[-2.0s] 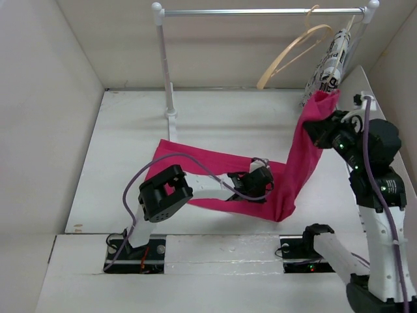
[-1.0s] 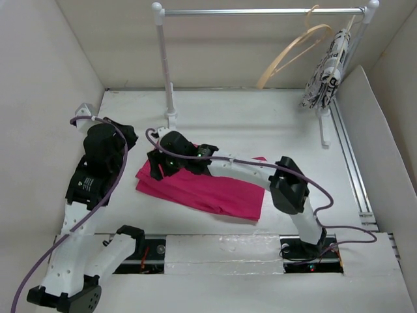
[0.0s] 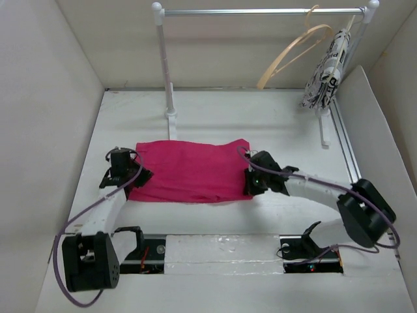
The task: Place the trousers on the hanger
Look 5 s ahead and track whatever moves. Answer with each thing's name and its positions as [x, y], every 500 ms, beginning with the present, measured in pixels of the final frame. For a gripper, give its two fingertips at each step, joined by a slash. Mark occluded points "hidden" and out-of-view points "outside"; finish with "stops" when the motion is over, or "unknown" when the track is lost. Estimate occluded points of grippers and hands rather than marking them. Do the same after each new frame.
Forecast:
wooden hanger: [298, 51] [298, 51] [298, 51] [298, 51] [296, 50] [295, 47] [287, 54] [276, 88] [273, 109] [267, 132] [259, 162]
robot's left gripper: [150, 175]/[152, 173] [183, 161]/[186, 159] [168, 175]/[170, 173] [173, 154]/[176, 153] [167, 152]/[176, 149] [169, 163]/[177, 160] [179, 132]/[187, 130] [240, 98]/[253, 99] [257, 115]/[269, 116] [264, 129]/[267, 129] [255, 163]/[257, 162]
robot's right gripper: [244, 192]/[244, 192] [226, 158]/[226, 158] [232, 153]/[233, 153] [259, 78]/[273, 72] [271, 69]/[283, 69] [270, 64]/[277, 63] [268, 70]/[268, 70] [260, 113]/[260, 113] [256, 144]/[257, 144] [257, 158]/[259, 157] [274, 160]/[274, 160]

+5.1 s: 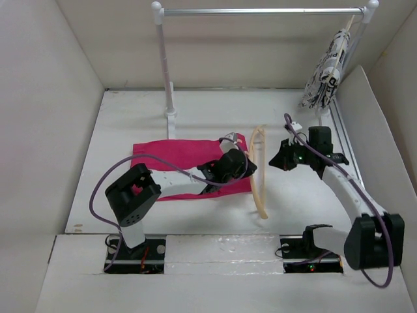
pink trousers: [194, 169] [194, 169] [198, 168] [220, 162] [234, 163] [235, 163] [243, 152] [248, 141] [243, 135] [245, 120] [259, 103]
wooden hanger: [257, 170] [252, 169] [249, 166] [240, 167] [226, 168] [231, 164] [241, 144] [245, 126] [241, 124] [246, 106] [264, 81]
robot's left gripper: [253, 166]/[256, 166] [248, 169]/[250, 168] [245, 165]/[247, 164] [234, 165]/[236, 164] [220, 165]/[223, 165] [230, 158]/[232, 157] [243, 130]/[246, 129] [247, 113]/[250, 113] [242, 114]/[246, 113] [235, 98]/[256, 96] [186, 91]/[208, 88]
robot's right gripper: [269, 162]/[269, 162] [249, 167]/[253, 165] [244, 167]/[244, 167] [276, 145]/[276, 145] [287, 157]/[287, 157] [274, 161]/[284, 160] [248, 145]/[260, 138] [231, 146]/[239, 138] [228, 147]/[228, 147] [228, 134]/[228, 134] [255, 90]/[256, 91]

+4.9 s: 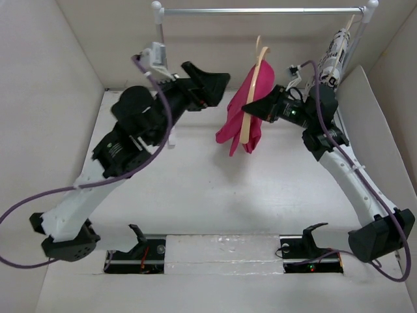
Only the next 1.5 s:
pink trousers: [248, 110] [287, 85] [295, 84] [290, 92]
wooden hanger: [254, 90] [291, 58] [304, 53] [308, 57]
robot's left gripper: [204, 78]/[228, 74] [185, 142]/[206, 139] [182, 148]/[203, 144] [186, 144]/[211, 140]
robot's right gripper: [243, 105]/[243, 105] [281, 61]/[281, 61] [286, 60]/[286, 61] [297, 57]/[308, 60]

